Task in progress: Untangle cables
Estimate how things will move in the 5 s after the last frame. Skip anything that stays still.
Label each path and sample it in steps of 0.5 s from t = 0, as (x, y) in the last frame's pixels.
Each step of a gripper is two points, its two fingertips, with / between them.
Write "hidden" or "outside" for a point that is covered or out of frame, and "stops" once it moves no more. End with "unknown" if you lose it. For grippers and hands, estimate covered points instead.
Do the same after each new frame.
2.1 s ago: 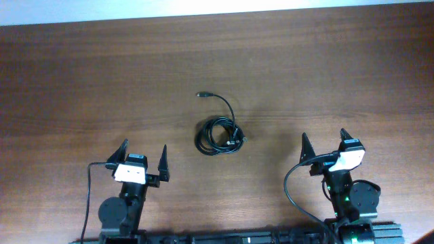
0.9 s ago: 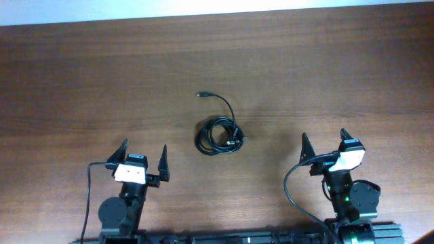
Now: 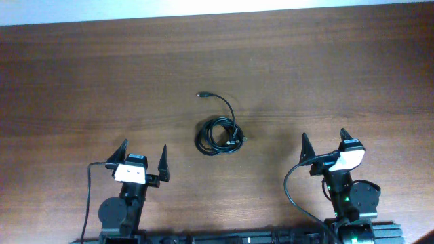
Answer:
black cable with gold USB plug: (220, 136) (220, 136) (220, 136) (221, 136) (232, 130) (249, 133) (256, 138) (256, 141) (260, 133) (264, 123) (252, 109)
short black cable: (221, 136) (221, 136) (221, 136) (222, 136) (233, 131) (250, 134) (257, 140) (257, 142) (260, 134) (264, 125) (252, 111)
black cable with thick plugs: (220, 129) (220, 129) (220, 129) (221, 129) (232, 123) (252, 128) (260, 133) (260, 134) (263, 130) (267, 124) (262, 116)
robot's left gripper: (128, 140)/(164, 146) (128, 140)/(164, 146) (135, 136)/(169, 141) (174, 121)/(199, 123) (214, 140)/(230, 135) (246, 126)/(246, 126) (234, 128)/(253, 133) (246, 137)/(248, 137) (258, 129)/(258, 129) (255, 116)/(255, 116) (222, 99)/(222, 99)
robot's right gripper: (304, 134)/(339, 130) (304, 134)/(339, 130) (304, 134)/(339, 130) (306, 136)/(340, 135) (293, 128)/(325, 124) (276, 132)/(293, 128) (272, 129)/(288, 126) (273, 129)/(289, 126) (276, 135)/(286, 133) (271, 147)/(284, 146) (299, 143)/(299, 143)

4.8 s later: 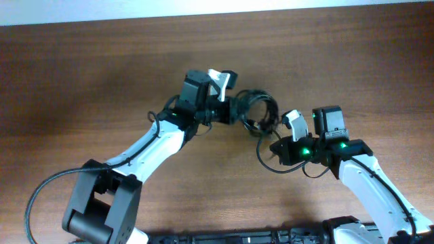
black cable with gold USB plug: (257, 113) (243, 104) (254, 111) (255, 112) (257, 112) (255, 116) (252, 119) (259, 118) (264, 118) (263, 114) (262, 119)
short black cable: (258, 114) (245, 106) (256, 114) (257, 114) (259, 115) (258, 119) (257, 124) (262, 121) (266, 119) (266, 116) (266, 121)
black cable with thick plugs: (260, 119) (265, 111) (273, 123) (274, 127) (275, 131) (275, 136) (274, 142) stops
robot's left gripper: (249, 106)/(249, 106) (224, 95)/(224, 95) (252, 106)/(252, 106) (218, 96)/(218, 96) (252, 103)/(252, 103) (254, 111)/(254, 111) (249, 113)/(249, 113) (202, 79)/(202, 79) (228, 76)/(242, 79) (262, 99)/(263, 99) (260, 106)/(260, 106)
robot's right gripper: (272, 148)/(272, 148) (313, 115)/(328, 123) (270, 121)/(272, 121) (326, 125)/(340, 136) (266, 122)/(271, 122) (273, 105)/(290, 104) (266, 111)/(266, 111) (309, 120)/(316, 123) (303, 119)/(313, 123) (303, 122)/(313, 125) (267, 101)/(276, 96)

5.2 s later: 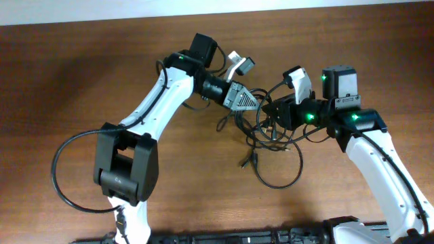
black cable with gold USB plug: (261, 123) (259, 126) (259, 127) (259, 127) (256, 124) (239, 106) (210, 77) (209, 107) (238, 73) (261, 69) (294, 80)
short black cable: (266, 126) (266, 130) (266, 131) (265, 131) (266, 130) (257, 118) (206, 94) (211, 114) (229, 103) (241, 117) (242, 128)
black cable with thick plugs: (273, 144) (274, 147) (275, 148) (275, 148) (275, 148) (267, 140) (227, 113) (228, 132) (235, 132) stops
robot's left gripper: (260, 105)/(260, 105) (253, 90)/(261, 96) (254, 101)/(259, 102) (256, 83)/(262, 86) (255, 98)/(257, 98) (218, 67)/(218, 67) (220, 36)/(224, 42) (199, 96)/(214, 96) (265, 11)/(265, 11) (272, 28)/(272, 28) (286, 31)/(286, 31)
robot's right gripper: (265, 108)/(273, 104) (272, 112)/(272, 112) (271, 113)/(272, 112) (272, 113)/(272, 113) (272, 113)/(272, 113) (289, 117)/(292, 117) (291, 113)/(303, 114) (301, 114)/(313, 116) (279, 93)/(290, 91) (264, 61)/(274, 49) (286, 53)/(286, 52)

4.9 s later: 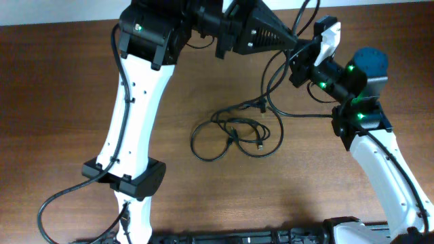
black cable with gold USB plug: (278, 73) (359, 107) (376, 142) (385, 150) stops
short black cable: (243, 127) (241, 131) (238, 135) (237, 136) (232, 134) (240, 94) (238, 58) (269, 40) (370, 101) (387, 123) (385, 125)
black cable with thick plugs: (237, 134) (237, 133) (237, 133) (237, 133) (230, 135) (244, 112) (246, 90) (243, 92) stops
robot's left gripper: (292, 43)/(292, 43) (206, 26)/(234, 39) (140, 59)/(172, 67) (113, 121)/(149, 114) (143, 126)/(174, 119) (155, 121)/(186, 117) (183, 87)/(208, 89) (192, 73)/(217, 85) (188, 85)/(214, 96) (181, 85)/(208, 94) (167, 88)/(197, 89)
robot's right gripper: (281, 41)/(281, 41) (416, 105)/(416, 105) (403, 118)/(419, 136) (277, 128)/(299, 126) (244, 144)/(253, 145) (258, 20)/(258, 20) outside outside (426, 73)/outside (327, 52)/(354, 60) (266, 80)/(287, 80)

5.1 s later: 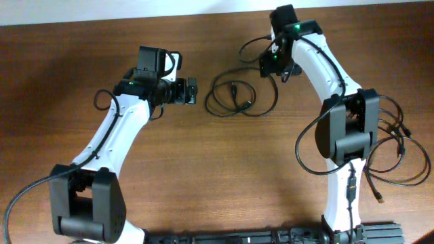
black cable with thick plugs: (242, 94) (242, 94) (244, 75) (244, 58) (237, 62) (312, 74) (376, 94) (369, 103) stops
robot's left gripper: (167, 88)/(197, 90) (167, 88)/(197, 90) (167, 89)/(197, 90) (208, 59)/(228, 68) (186, 80)/(214, 81) (157, 77)/(186, 75) (132, 85)/(161, 78) (137, 80)/(167, 78) (145, 137)/(177, 135) (134, 127)/(170, 129) (99, 140)/(141, 137)
robot's right gripper: (264, 72)/(285, 71) (266, 79)/(280, 79) (289, 16)/(289, 16) (271, 25)/(272, 25) (250, 13)/(251, 13) (357, 16)/(357, 16) outside (358, 61)/(382, 70) (302, 100)/(331, 101) (310, 110)/(342, 108) (330, 122)/(367, 119)

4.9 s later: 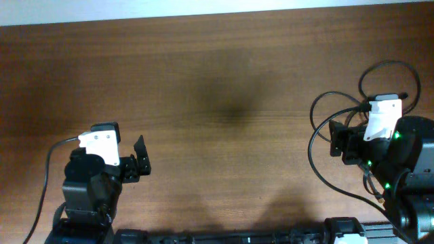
robot's left gripper: (99, 140)/(142, 137) (99, 140)/(141, 137) (99, 140)/(141, 137) (98, 140)/(141, 137) (99, 140)/(141, 137) (99, 140)/(141, 137) (111, 135)/(150, 133) (112, 139)/(150, 137) (126, 142)/(162, 145) stops
robot's right gripper: (331, 122)/(369, 120) (328, 123)/(365, 121) (326, 121)/(369, 118) (317, 125)/(358, 120) (307, 134)/(345, 128) stops

